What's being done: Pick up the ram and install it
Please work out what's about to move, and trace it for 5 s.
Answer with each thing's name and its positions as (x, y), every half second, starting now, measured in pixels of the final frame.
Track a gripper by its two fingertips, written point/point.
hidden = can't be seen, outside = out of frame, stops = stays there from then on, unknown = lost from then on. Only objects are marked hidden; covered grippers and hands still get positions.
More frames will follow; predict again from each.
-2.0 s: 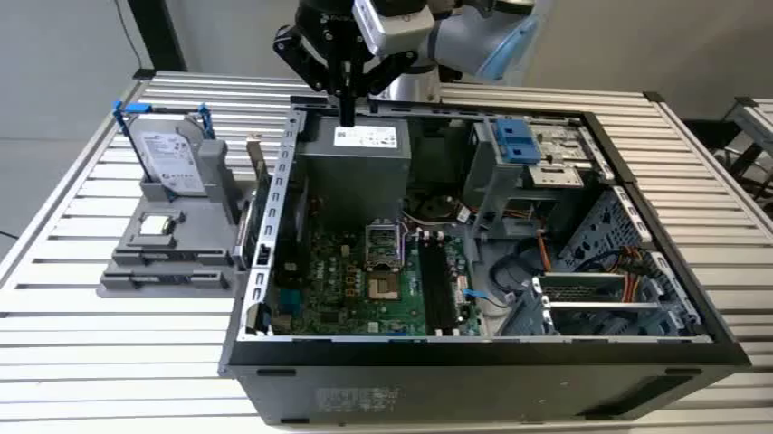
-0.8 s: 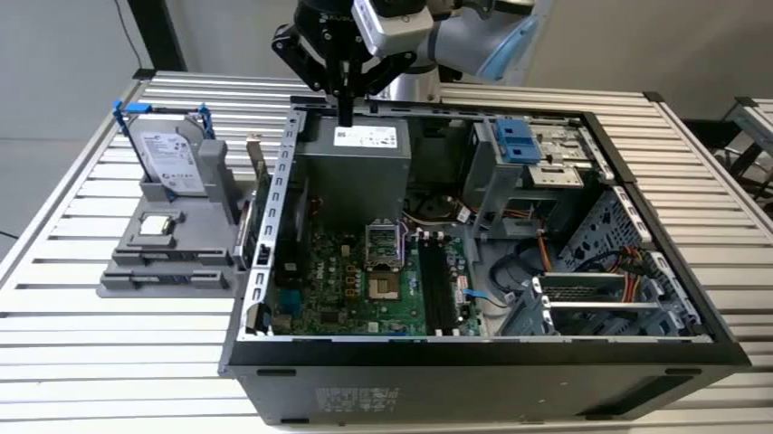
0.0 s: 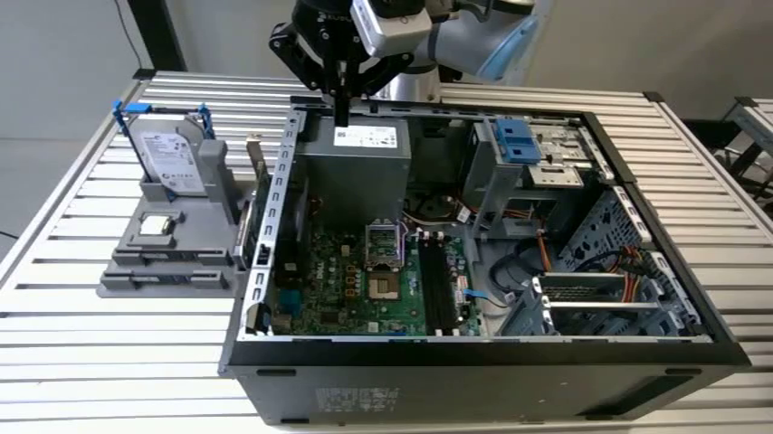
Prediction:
gripper: (343, 122)/(343, 122) (341, 122)/(341, 122) (339, 121)/(339, 121) (336, 121)/(336, 121) (334, 121)/(334, 121) (331, 121)/(331, 121) (329, 120)/(329, 120) (327, 120)/(327, 120) (340, 120)/(340, 120) (332, 118)/(332, 118) (311, 118)/(311, 118)

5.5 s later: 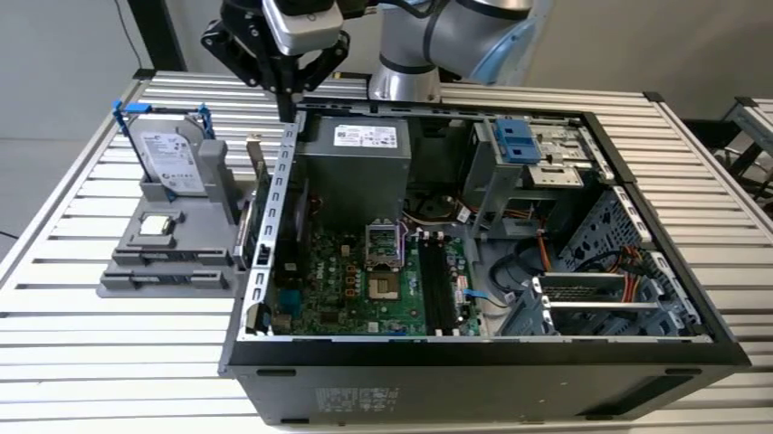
gripper: (292, 117)/(292, 117) (277, 117)/(277, 117) (264, 116)/(264, 116) (249, 116)/(249, 116) (230, 115)/(230, 115) (214, 115)/(214, 115) (198, 114)/(198, 114) (182, 114)/(182, 114) (166, 113)/(166, 113) (151, 113)/(151, 113) (137, 112)/(137, 112)

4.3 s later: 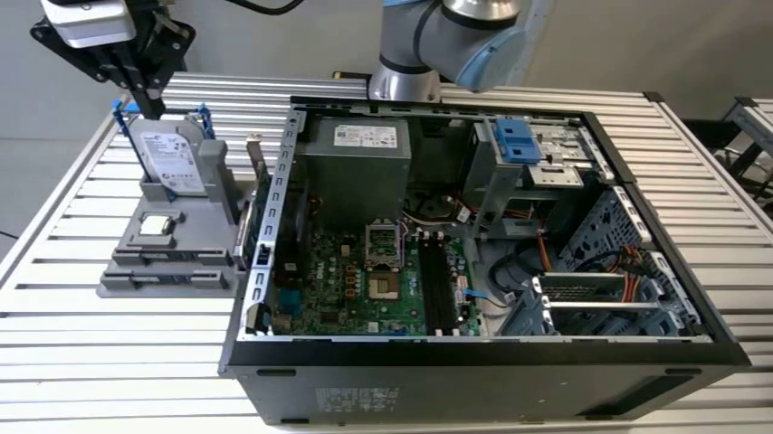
gripper: (157, 113)/(157, 113) (142, 112)/(142, 112) (129, 112)/(129, 112) (121, 112)/(121, 112) (115, 120)/(115, 120) (108, 134)/(108, 134) (101, 147)/(101, 147) stops

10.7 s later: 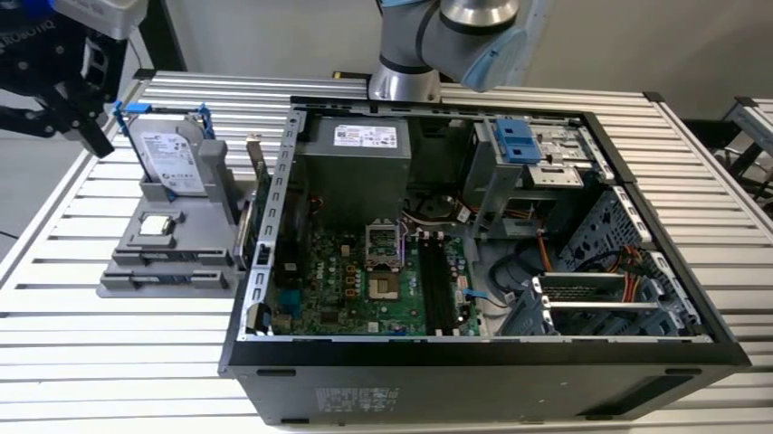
gripper: (102, 149)/(102, 149) (101, 149)/(101, 149) (100, 149)/(100, 149) (99, 150)/(99, 150) (98, 150)/(98, 150) (98, 150)/(98, 150) (97, 151)/(97, 151) (97, 151)/(97, 151) (97, 151)/(97, 151) (105, 109)/(72, 176) (105, 109)/(72, 176)

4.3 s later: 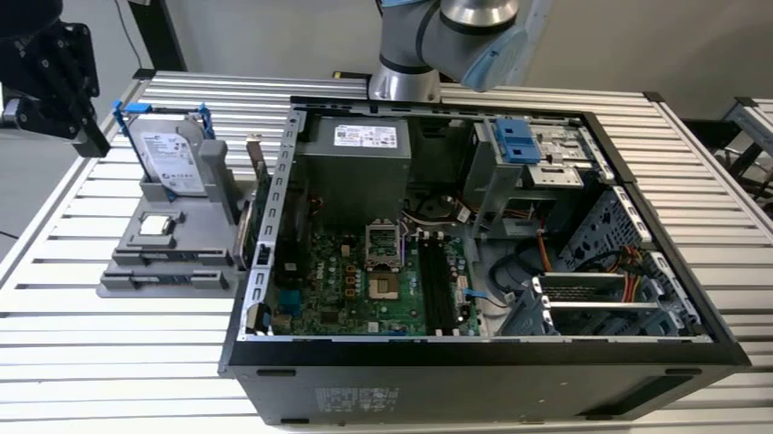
gripper: (100, 134)/(87, 161) (105, 109)/(72, 176) (105, 109)/(72, 176) (105, 110)/(73, 177) (108, 115)/(76, 181) (110, 119)/(79, 186) (113, 124)/(82, 190) (115, 127)/(84, 194) (117, 132)/(87, 198) (120, 138)/(91, 204) (124, 143)/(95, 209)

